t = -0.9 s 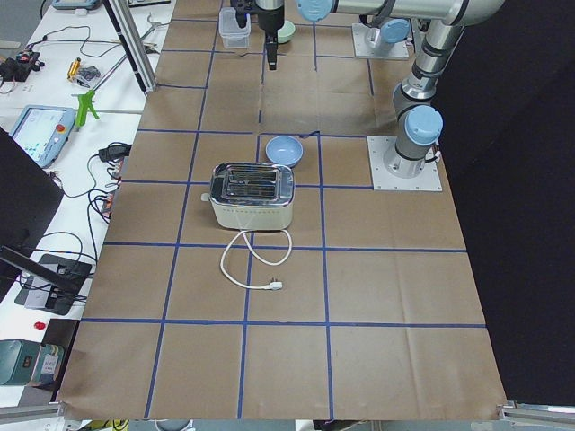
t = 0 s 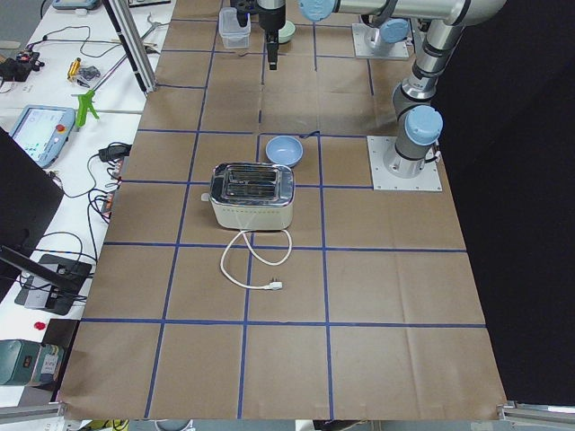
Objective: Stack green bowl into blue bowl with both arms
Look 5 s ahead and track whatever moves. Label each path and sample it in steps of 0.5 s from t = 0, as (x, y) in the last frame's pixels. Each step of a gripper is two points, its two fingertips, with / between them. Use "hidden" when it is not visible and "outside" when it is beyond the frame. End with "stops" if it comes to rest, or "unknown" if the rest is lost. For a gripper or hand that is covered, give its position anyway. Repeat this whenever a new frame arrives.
blue bowl: (284, 151) (284, 151) (284, 151) (284, 151) (283, 151) (279, 149) (267, 130) (263, 112) (261, 96) (260, 85) (260, 85)
right gripper: (273, 70)/(273, 66) (275, 77)/(275, 73) (277, 105)/(277, 99) (279, 133)/(279, 126) (281, 144)/(279, 138) (280, 138)/(277, 134) (271, 118)/(269, 114) (268, 101)/(267, 97) (267, 85)/(267, 82) (267, 75)/(268, 70) (262, 62)/(265, 57)

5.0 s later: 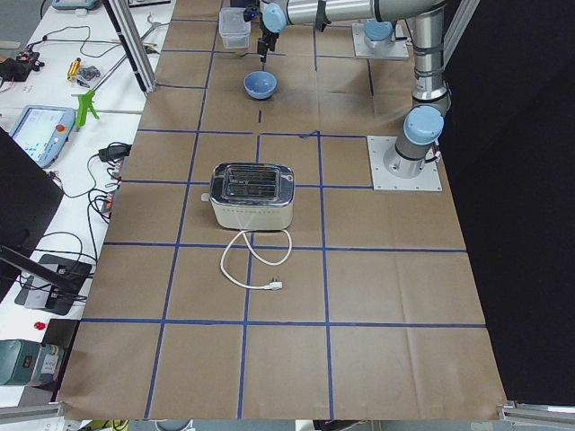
green bowl: hidden hidden hidden (257, 51) (260, 67) (262, 77) (261, 79) stops
right gripper: (262, 62)/(265, 57) (266, 63)/(268, 58) (270, 64)/(271, 59) stops
left gripper: outside outside outside (264, 41)/(267, 39) (265, 56)/(267, 53) (263, 64)/(267, 60) (259, 63)/(265, 61) (256, 63)/(264, 61) outside outside outside

